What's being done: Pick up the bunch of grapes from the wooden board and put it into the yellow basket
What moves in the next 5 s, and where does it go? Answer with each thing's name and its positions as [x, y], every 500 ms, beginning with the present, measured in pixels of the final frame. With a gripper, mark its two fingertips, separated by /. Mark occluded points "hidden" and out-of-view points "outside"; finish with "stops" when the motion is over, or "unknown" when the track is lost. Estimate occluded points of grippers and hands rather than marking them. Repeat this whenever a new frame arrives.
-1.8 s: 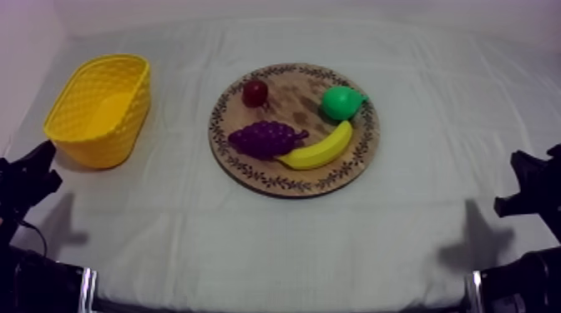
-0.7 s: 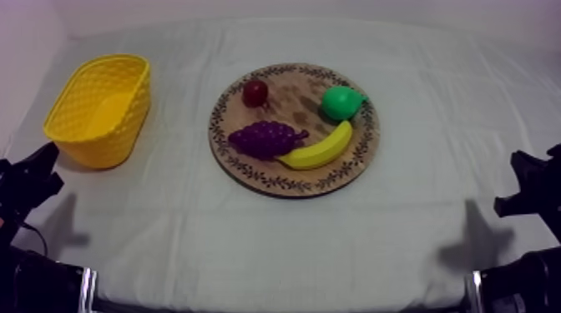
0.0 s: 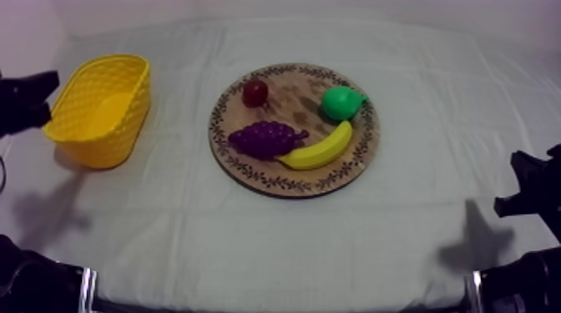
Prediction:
robot's left gripper: [58, 90]/[58, 90] [85, 11]/[85, 11] outside [206, 23]/[206, 23] [231, 50]/[231, 51] [236, 86]/[236, 87] [232, 99]/[233, 104] [210, 81]/[219, 132] [211, 86]/[223, 141] [226, 102]/[238, 155] [247, 116]/[258, 165]

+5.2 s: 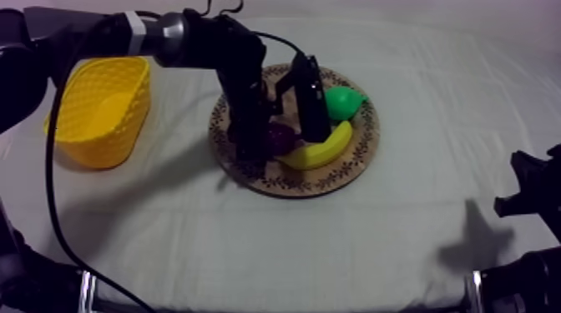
purple bunch of grapes: [266, 140] [266, 140] [266, 135] [266, 130] [258, 112] [200, 79] [122, 56] [101, 61] [80, 67] [93, 84] [106, 101]
robot's left gripper: [250, 117]/[262, 165] [253, 119]/[266, 167] [257, 129]/[266, 158] [256, 128]/[266, 157] [259, 113]/[271, 147] [190, 75]/[211, 105] [87, 71]/[115, 84] [57, 56]/[86, 58] [72, 80]/[99, 82] [90, 112]/[116, 114] [82, 112]/[119, 115]

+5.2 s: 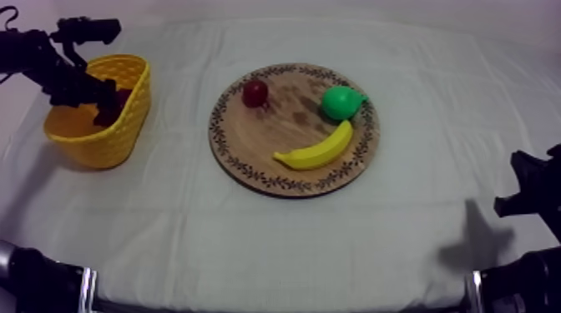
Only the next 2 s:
robot's left gripper: [79, 108]/[122, 112] [69, 107]/[115, 110] [65, 135]/[90, 135] [66, 183]/[70, 183] [56, 159]/[56, 159]

